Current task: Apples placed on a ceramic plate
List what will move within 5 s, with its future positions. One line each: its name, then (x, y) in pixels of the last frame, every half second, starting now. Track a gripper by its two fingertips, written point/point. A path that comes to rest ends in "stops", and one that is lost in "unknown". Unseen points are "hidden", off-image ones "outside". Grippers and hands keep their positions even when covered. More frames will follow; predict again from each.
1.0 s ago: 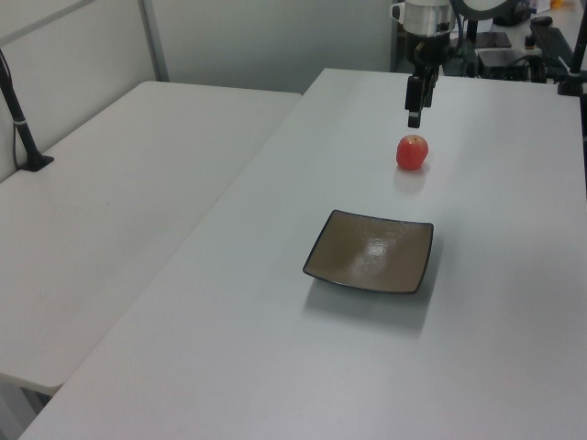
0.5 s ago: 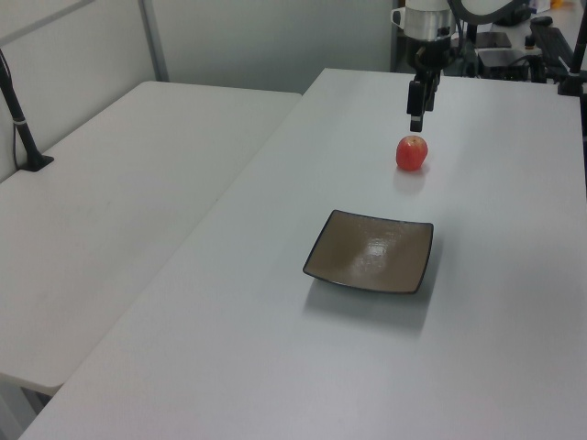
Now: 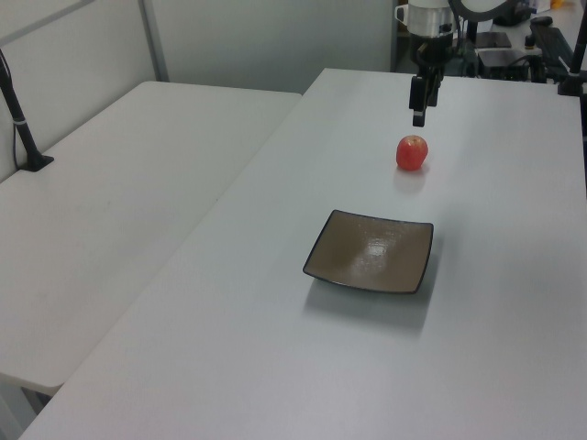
red apple: (412, 152) (412, 152) (412, 152) (412, 152) (412, 151) (406, 141) (384, 148) (373, 184) (374, 221) (368, 245) (370, 250)
gripper: (432, 107)/(420, 126) (438, 95)/(423, 113) (433, 103)/(419, 122) (425, 122)/(412, 143) (421, 140)/(413, 158) (417, 133)/(409, 150) (394, 135)/(381, 151) (382, 172)/(368, 190) (384, 212)/(373, 234) (386, 214)/(372, 241) (390, 188)/(375, 214)

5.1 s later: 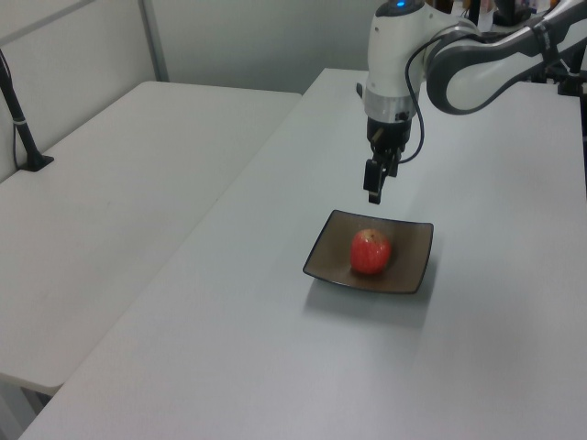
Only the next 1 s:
gripper: (392, 177)/(376, 202) (419, 125)/(408, 146) (427, 111)/(416, 128)

